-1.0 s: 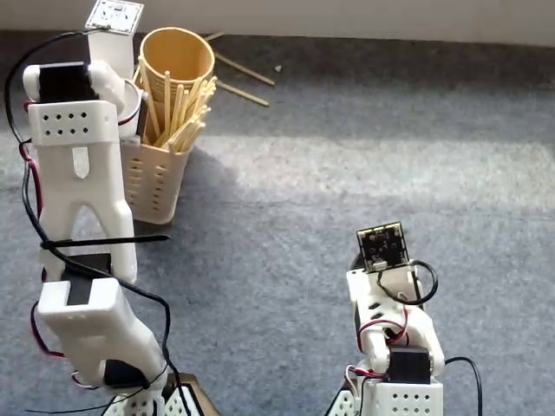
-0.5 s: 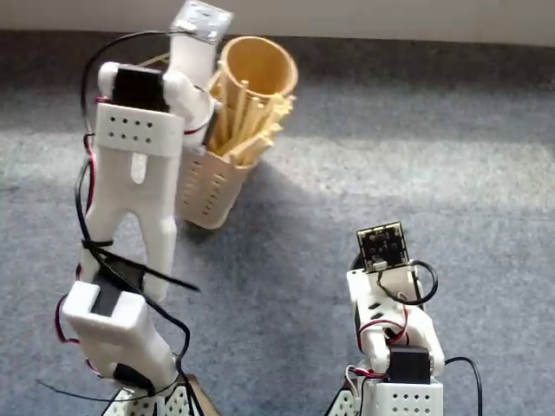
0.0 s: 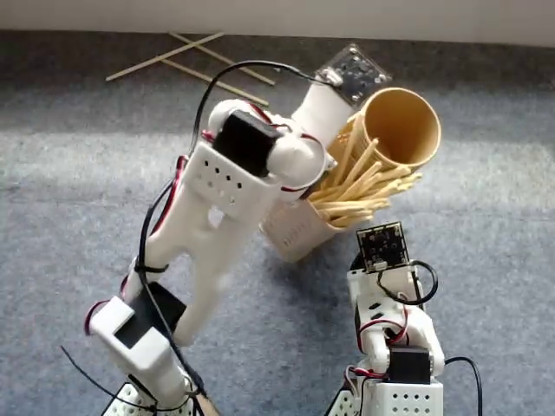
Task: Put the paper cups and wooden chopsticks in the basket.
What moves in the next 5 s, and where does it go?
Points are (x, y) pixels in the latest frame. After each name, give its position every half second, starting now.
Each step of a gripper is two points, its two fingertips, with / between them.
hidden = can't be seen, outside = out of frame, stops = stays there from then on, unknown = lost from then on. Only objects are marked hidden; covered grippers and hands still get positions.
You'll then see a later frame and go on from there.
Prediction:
beige perforated plastic basket: (331, 188) (324, 191) (316, 191) stops
stack of brown paper cups: (395, 133) (381, 137) (349, 133) stops
bundle of wooden chopsticks: (350, 189) (347, 186) (316, 185) stops
left gripper: (293, 181)/(300, 186) (289, 179)/(296, 185) (267, 170)/(286, 179) (153, 106)/(213, 108) (66, 154)/(142, 151) (80, 42)/(116, 36) (127, 59)/(154, 56) (161, 80)/(179, 79) (174, 112)/(182, 113) (161, 108)/(170, 109) (142, 163)/(151, 164)
right gripper: (364, 253)/(374, 251) (407, 252)/(416, 253) (413, 255)/(422, 256) (413, 255)/(422, 256) (413, 255)/(422, 256) (401, 270)/(411, 271) (393, 269)/(402, 270) (388, 269)/(397, 269) stops

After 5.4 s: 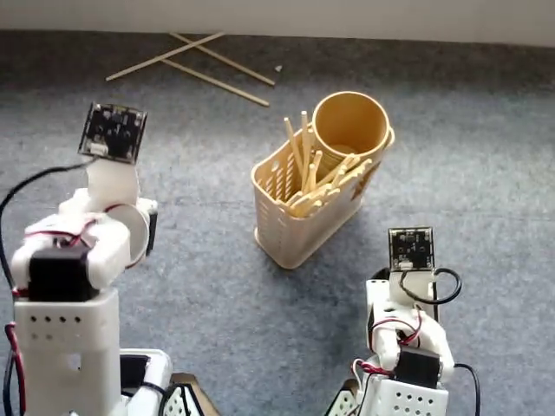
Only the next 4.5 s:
left gripper: (127, 206)/(136, 208) (148, 225)/(158, 226) (154, 234)/(163, 235) (153, 260)/(162, 261) (153, 285)/(162, 287) (153, 301)/(161, 302) stops
right gripper: (388, 269)/(397, 269) (388, 269)/(397, 269) (387, 268)/(396, 268) (381, 266)/(391, 266) (376, 265)/(386, 265) (373, 264)/(382, 264) stops

